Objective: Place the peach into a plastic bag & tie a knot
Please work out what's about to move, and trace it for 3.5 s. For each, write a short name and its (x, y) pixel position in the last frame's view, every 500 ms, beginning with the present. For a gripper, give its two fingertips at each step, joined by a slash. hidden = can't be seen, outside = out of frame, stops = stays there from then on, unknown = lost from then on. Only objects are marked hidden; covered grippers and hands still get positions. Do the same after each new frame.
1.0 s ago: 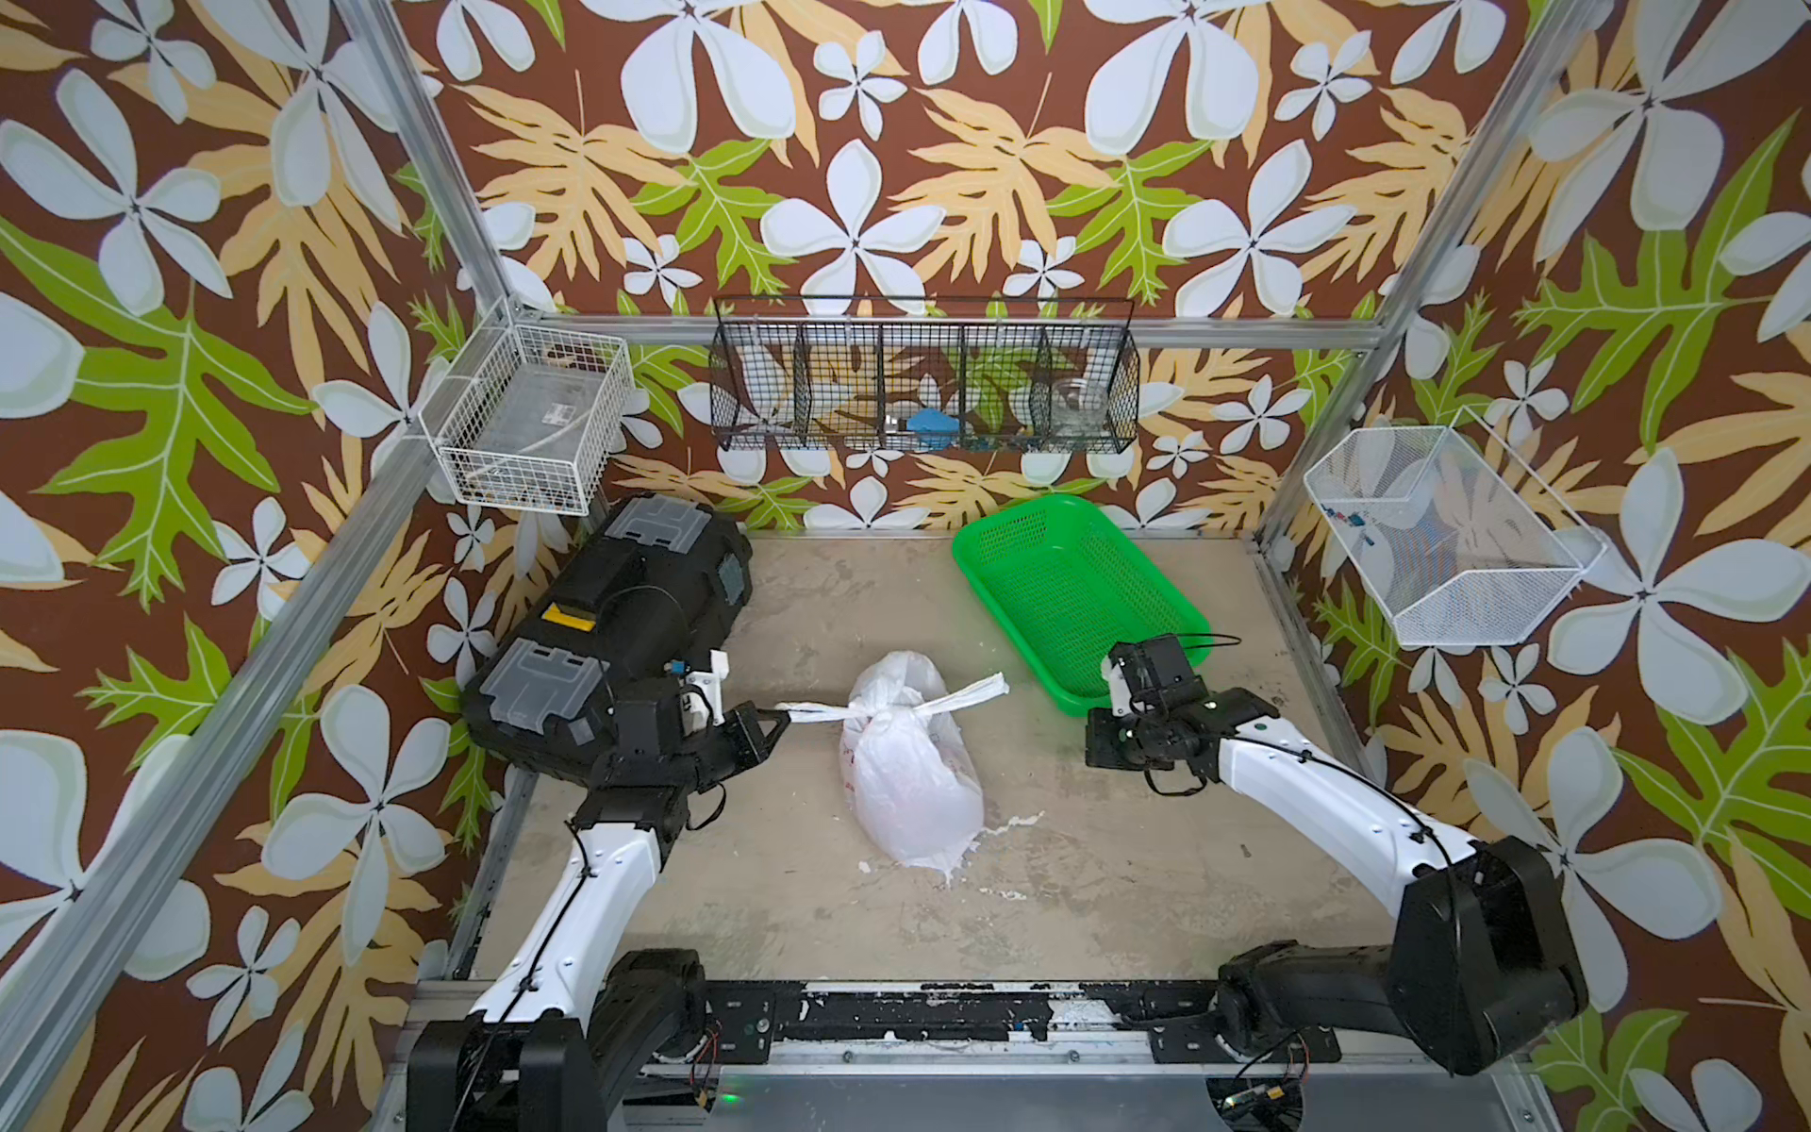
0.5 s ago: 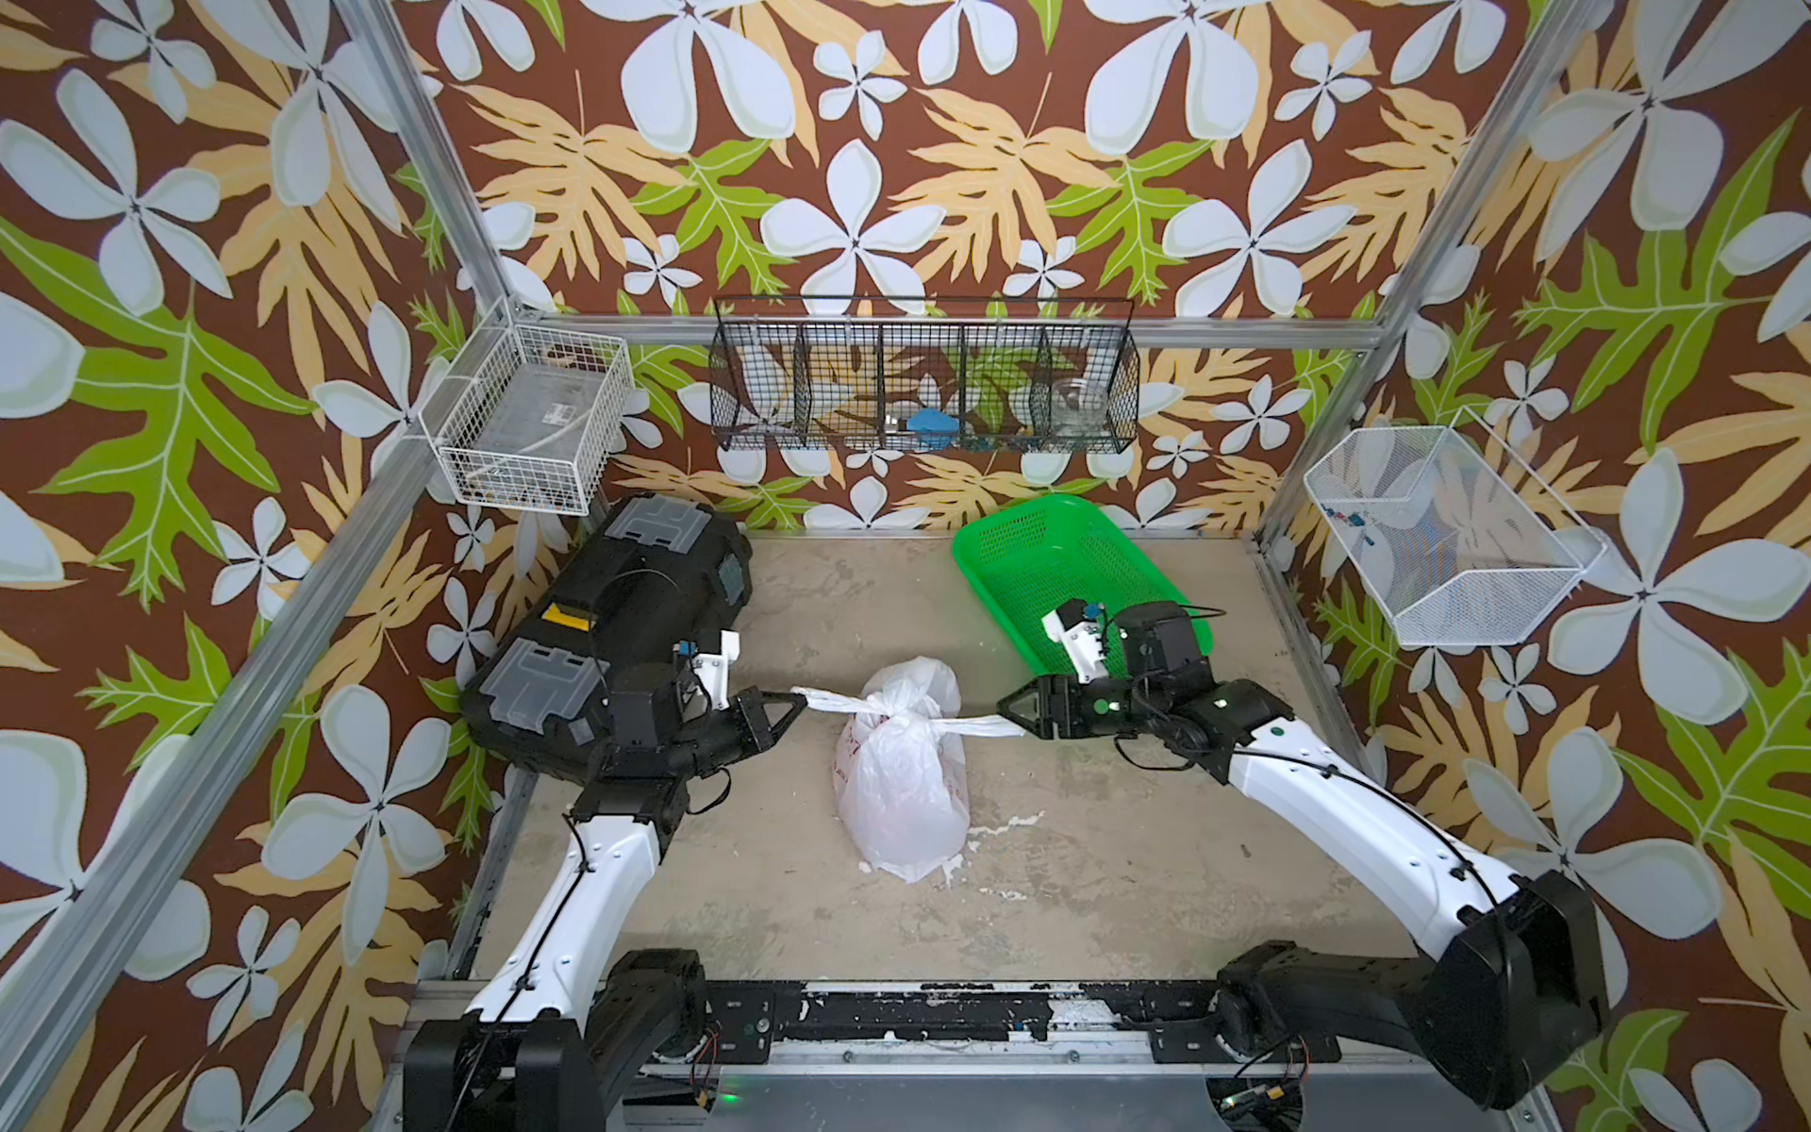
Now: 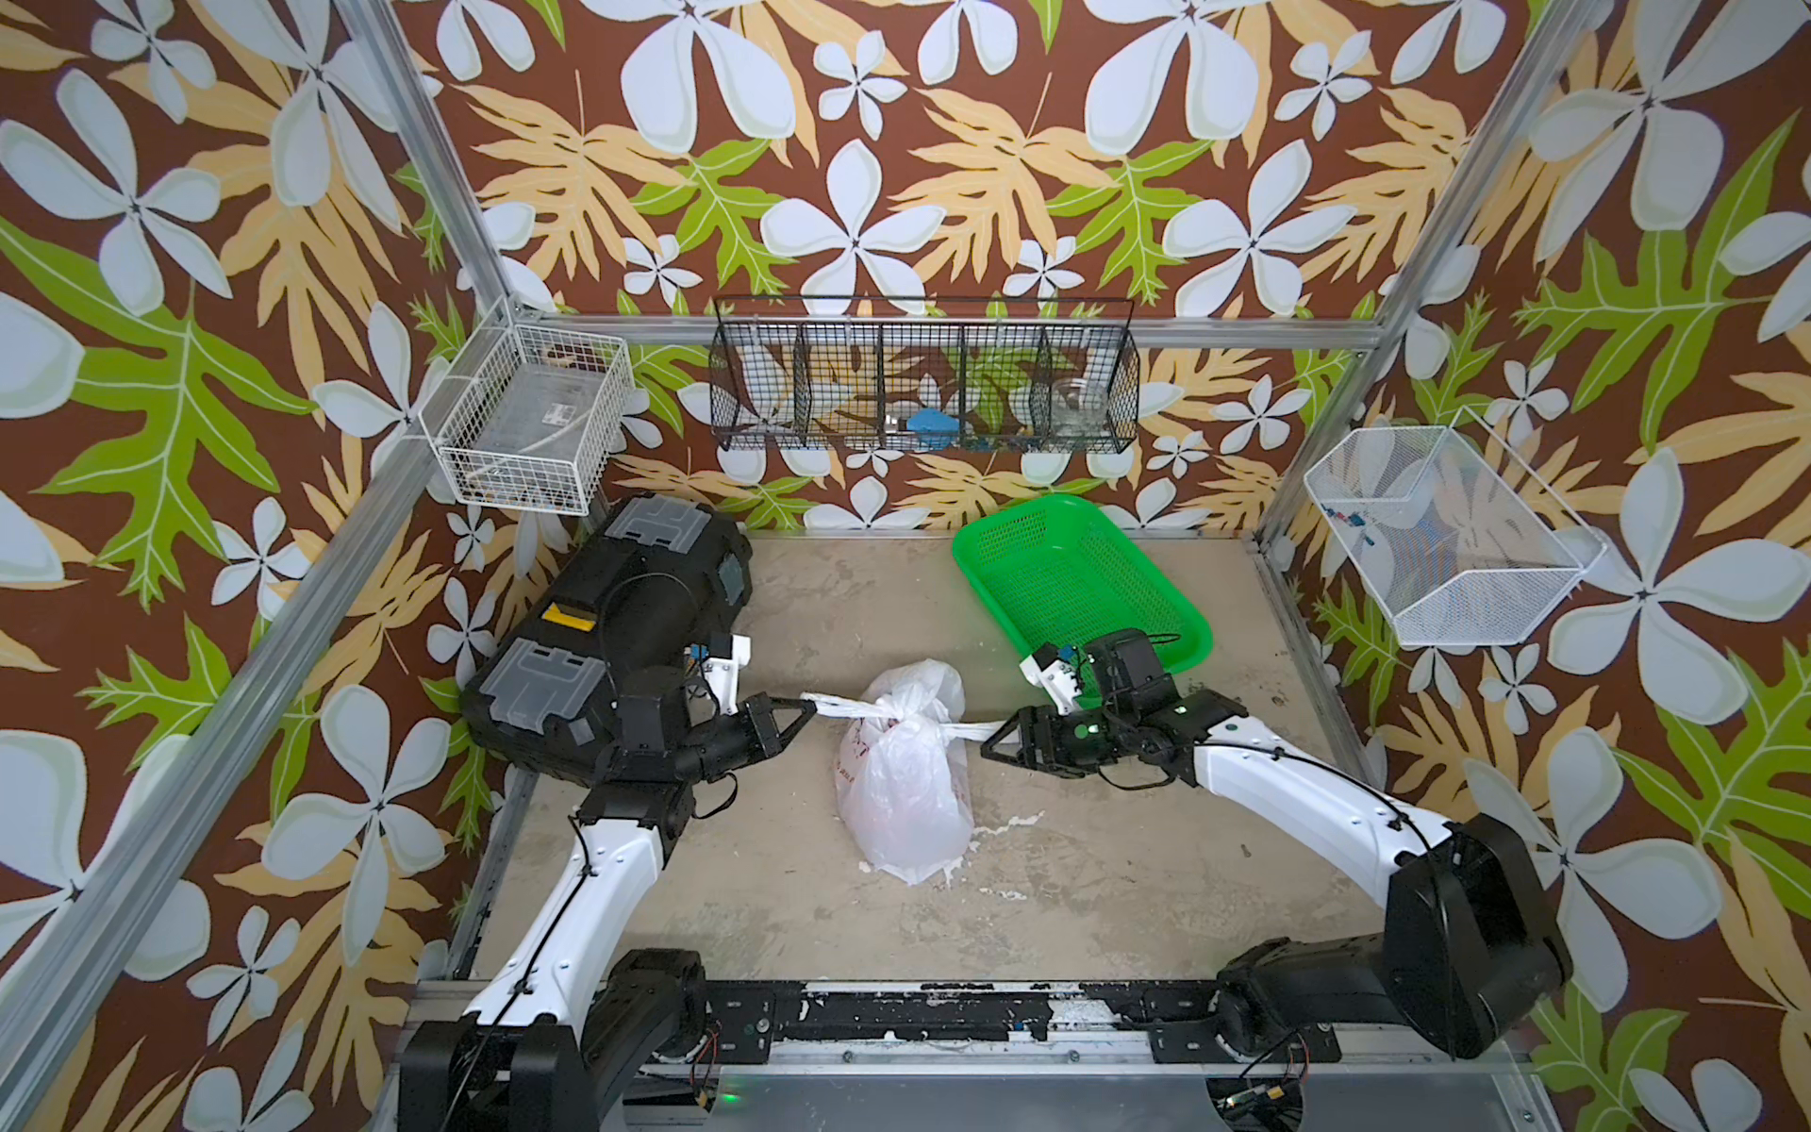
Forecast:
robot's left gripper: (814, 707)/(815, 707) (817, 710)/(818, 710) (795, 705)/(796, 705) (784, 700)/(808, 689) (663, 634)/(727, 613) (650, 703)/(713, 678) (663, 728)/(733, 712) (666, 700)/(737, 684)
robot's right gripper: (983, 751)/(1012, 759) (972, 719)/(985, 731) (1011, 712)/(1012, 712) (1034, 658)/(1057, 657) (1107, 630)/(1181, 628) (1152, 668)/(1226, 675) (1165, 685)/(1238, 691) (1158, 687)/(1230, 693)

